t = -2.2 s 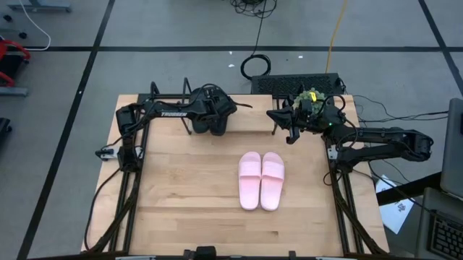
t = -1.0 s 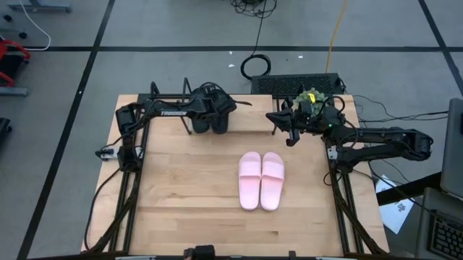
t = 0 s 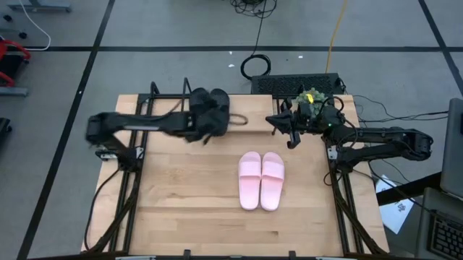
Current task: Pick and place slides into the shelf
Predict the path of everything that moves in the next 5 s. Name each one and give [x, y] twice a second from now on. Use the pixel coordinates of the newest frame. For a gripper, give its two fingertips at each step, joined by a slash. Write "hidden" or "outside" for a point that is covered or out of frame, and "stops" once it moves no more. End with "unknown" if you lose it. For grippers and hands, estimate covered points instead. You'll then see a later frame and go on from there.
robot's left gripper: [219, 99]/[221, 106] [180, 109]/[186, 117] [168, 114]/[175, 121] [168, 114]/[175, 121] [167, 118]/[172, 126] stops
robot's right gripper: [266, 119]/[266, 119] [262, 150]/[262, 150] [263, 183]/[263, 183] [255, 191]/[255, 191] [250, 186]/[249, 181] [236, 182]/[235, 174] [244, 179]/[243, 171] [248, 185]/[247, 176] [253, 181]/[253, 173] [253, 174]/[254, 167] [252, 167]/[253, 164]

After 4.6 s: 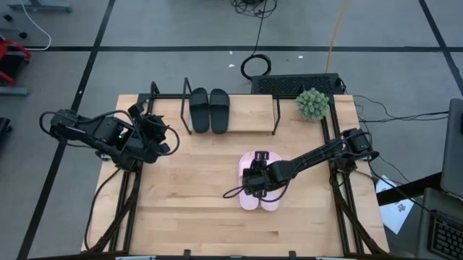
pink slide sandal: [250, 181] [244, 171] [240, 148] [240, 118] [243, 109] [244, 108] [243, 106] stops
robot's right gripper: [253, 173]/[253, 165] [252, 165]/[252, 164] [243, 134]/[243, 133] [243, 104]/[243, 104] [246, 95]/[246, 95] [245, 97]/[245, 97] [244, 94]/[244, 93] [244, 94]/[244, 93] [243, 95]/[243, 95] stops

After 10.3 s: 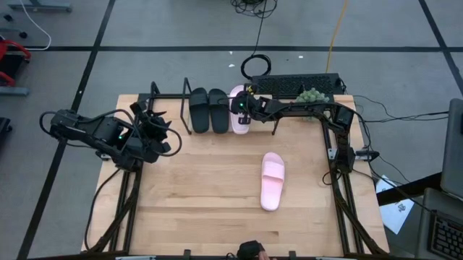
pink slide sandal: [272, 181] [272, 181] [272, 181] [272, 181] [272, 181] [272, 181] [272, 181] [272, 181] [271, 178] [268, 168] [263, 134]
robot's right gripper: [239, 101]/[240, 98] [238, 102]/[239, 99] [237, 104]/[238, 101] [238, 105]/[239, 99] [238, 121]/[239, 114] [265, 175]/[266, 167] [273, 184]/[273, 176] [274, 176]/[276, 169] [275, 169]/[277, 163] [270, 162]/[271, 161] [266, 116]/[266, 116]

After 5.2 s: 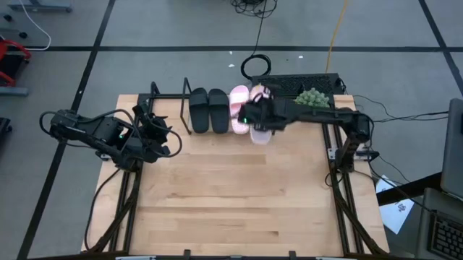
pink slide sandal: [261, 114] [260, 102] [261, 103] [263, 103] [262, 107] stops
robot's right gripper: [265, 101]/[265, 101] [262, 89]/[262, 89] [262, 91]/[262, 91] [263, 92]/[263, 92] [263, 94]/[263, 94] [262, 96]/[262, 96] [260, 99]/[260, 99] [259, 102]/[260, 101] [259, 105]/[261, 98] [261, 104]/[263, 96] [253, 109]/[256, 100]

